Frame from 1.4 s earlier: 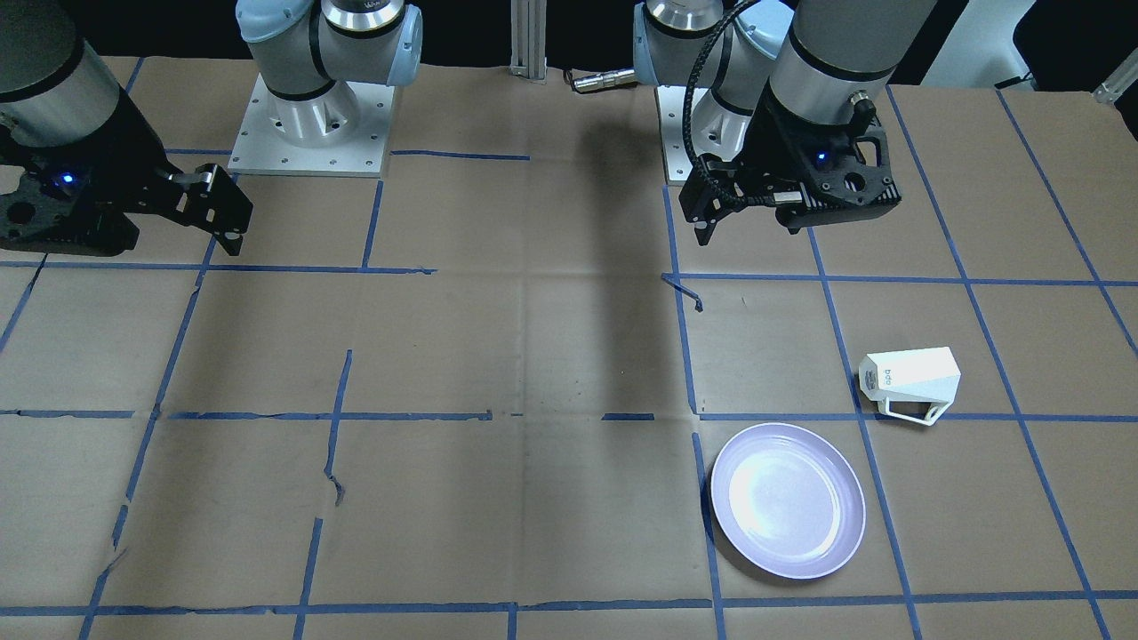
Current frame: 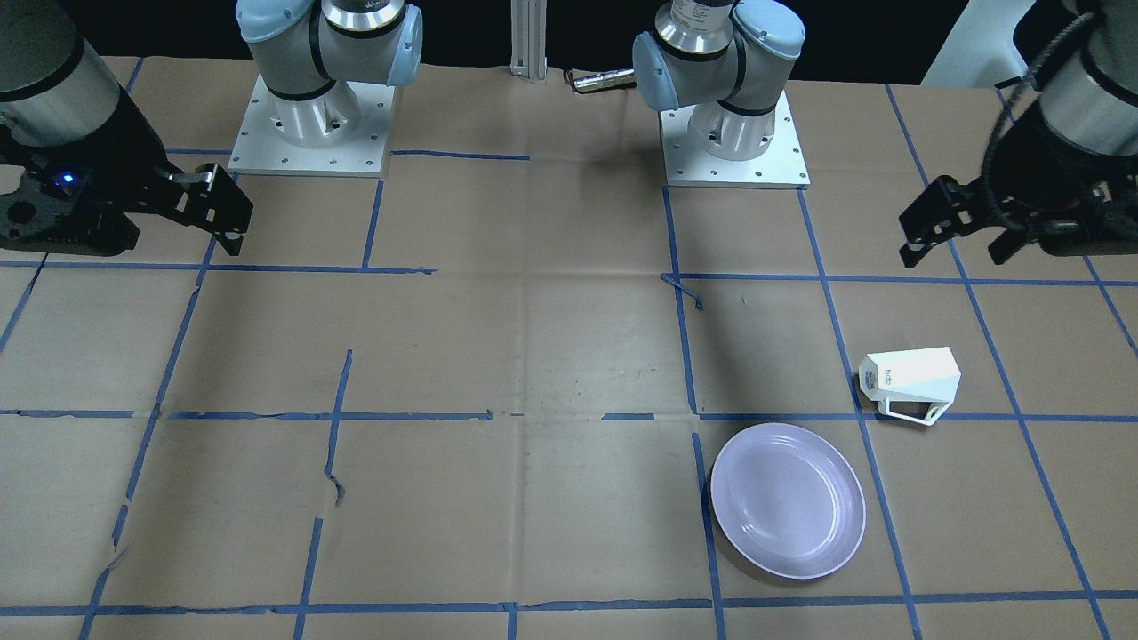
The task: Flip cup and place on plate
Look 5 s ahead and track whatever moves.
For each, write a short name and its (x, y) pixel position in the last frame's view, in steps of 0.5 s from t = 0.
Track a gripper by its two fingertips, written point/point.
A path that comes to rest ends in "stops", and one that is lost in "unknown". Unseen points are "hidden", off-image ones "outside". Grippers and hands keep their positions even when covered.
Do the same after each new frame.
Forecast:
white faceted cup with handle: (909, 379) (909, 379) (909, 379) (909, 379) (909, 379) (910, 377) (917, 371) (923, 365) (926, 356) (926, 344) (926, 333)
robot's left gripper: (992, 259)/(911, 262) (1127, 265)/(1051, 256) (1117, 286)/(1055, 271) (1040, 350)/(1018, 329) (973, 372)/(976, 345) (928, 373)/(943, 345) (916, 370)/(930, 350) (921, 357)/(922, 355) (959, 313)/(960, 311) (983, 259)/(984, 258) (921, 299)/(920, 298)

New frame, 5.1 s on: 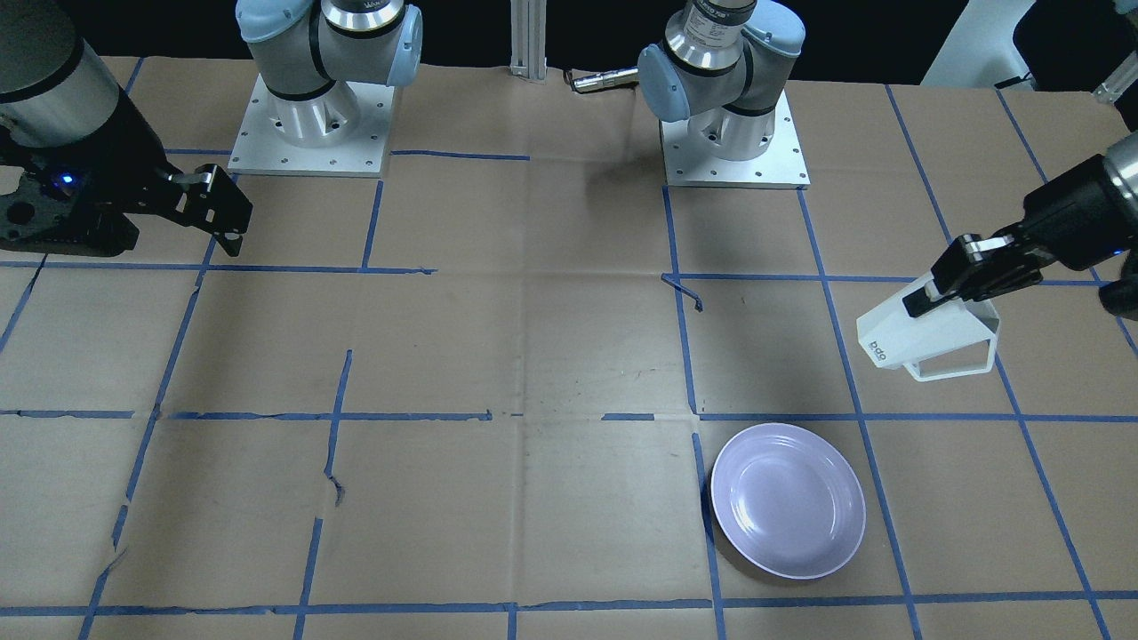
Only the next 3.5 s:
white faceted cup with handle: (926, 331) (872, 394) (831, 442) (820, 455) (810, 469) stops
robot's left gripper: (908, 310)/(906, 309) (851, 362)/(848, 362) (787, 431)/(784, 431) (774, 468)/(772, 468) (799, 466)/(765, 465) (845, 396)/(765, 396) (808, 275)/(722, 277) (791, 236)/(705, 236)

